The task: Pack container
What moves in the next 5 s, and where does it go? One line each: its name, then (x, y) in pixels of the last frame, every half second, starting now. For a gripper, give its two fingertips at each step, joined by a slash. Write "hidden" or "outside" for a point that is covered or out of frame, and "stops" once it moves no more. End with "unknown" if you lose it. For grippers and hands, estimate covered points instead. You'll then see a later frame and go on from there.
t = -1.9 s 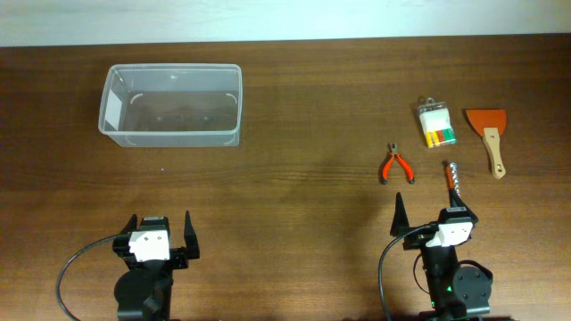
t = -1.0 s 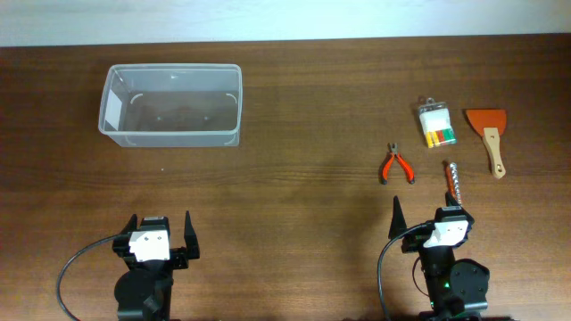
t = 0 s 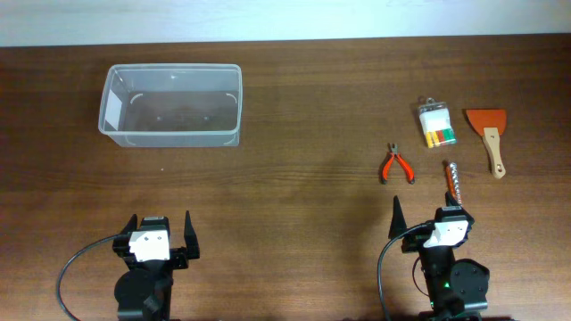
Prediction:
robot's left gripper: (138, 217)/(186, 214) (138, 217)/(186, 214) (138, 217)/(186, 214) (138, 217)/(186, 214) (144, 198)/(194, 201) (131, 151)/(186, 158) (150, 39)/(203, 55) (196, 43)/(247, 51) (220, 82)/(263, 81) (216, 87)/(257, 87) (224, 90)/(266, 91)

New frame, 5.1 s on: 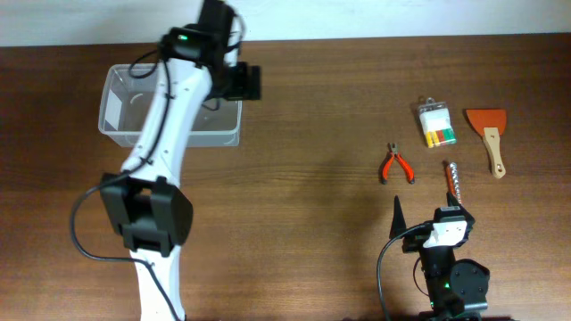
clear plastic container: (170, 105) (170, 105) (170, 105) (170, 105) (170, 105) (170, 105) (171, 105) (172, 105) (176, 105) (176, 105) (185, 104)
robot's left gripper: (215, 96)/(256, 93) (223, 105)/(262, 107) (224, 104)/(264, 110) (232, 110)/(272, 109) (232, 109)/(272, 106) (227, 112)/(267, 110) (234, 116)/(258, 115) (240, 114)/(251, 114) (245, 104)/(247, 104) (246, 104)/(247, 104) (253, 97)/(254, 97)

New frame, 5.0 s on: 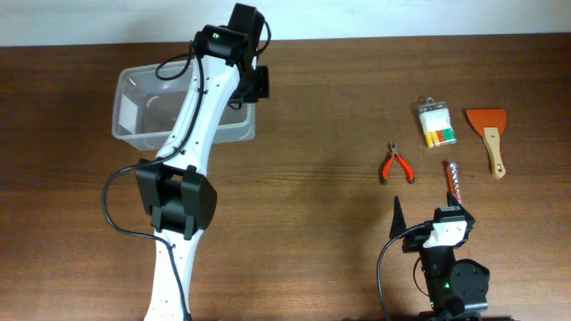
clear plastic container: (185, 104) (221, 125) (251, 135) (265, 133) (269, 128) (272, 129) (280, 133) stops
robot's left gripper: (253, 97)/(254, 97) (294, 120)/(295, 120) (324, 129)/(326, 129) (339, 131)/(340, 131) (342, 127)/(344, 127) (345, 130)/(346, 130) (353, 135)/(354, 135) (360, 139)/(362, 139) (354, 134)/(356, 134) (344, 134)/(362, 133) (337, 115)/(360, 114)

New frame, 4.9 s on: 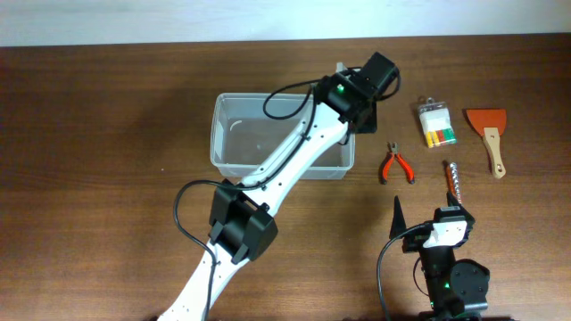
robot's left gripper: (340, 121)/(364, 119) (291, 59)/(325, 59) (102, 53)/(152, 36) (79, 58)/(129, 37) (79, 58)/(130, 37) (82, 57)/(132, 37) stops
robot's right gripper: (398, 198)/(445, 193) (397, 198)/(445, 193) (384, 199)/(429, 185) (381, 202)/(424, 187) (381, 173)/(426, 162) (381, 144)/(426, 140) (386, 152)/(432, 155) (381, 149)/(427, 150) (364, 148)/(409, 142) (352, 128)/(396, 124) (343, 123)/(385, 122)

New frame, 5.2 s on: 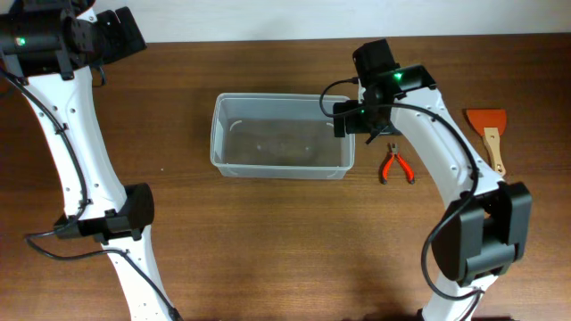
robot's right gripper: (339, 129)/(381, 128) (337, 127)/(377, 125) (344, 125)/(368, 124) (341, 131)/(368, 130) (345, 133)/(363, 132) (349, 131)/(357, 131) (349, 129)/(353, 129) (349, 129)/(353, 129) (344, 130)/(358, 128) (334, 116)/(374, 110) (450, 93)/(498, 107)

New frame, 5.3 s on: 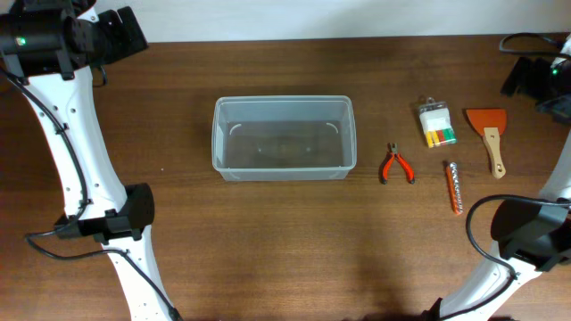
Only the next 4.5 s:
robot's right gripper: (504, 92)/(552, 113) (510, 84)/(563, 85) (498, 119)/(543, 119) (487, 130)/(529, 130) (481, 138)/(522, 138) (477, 142)/(516, 143) (482, 149)/(521, 153) (477, 147)/(515, 150) stops

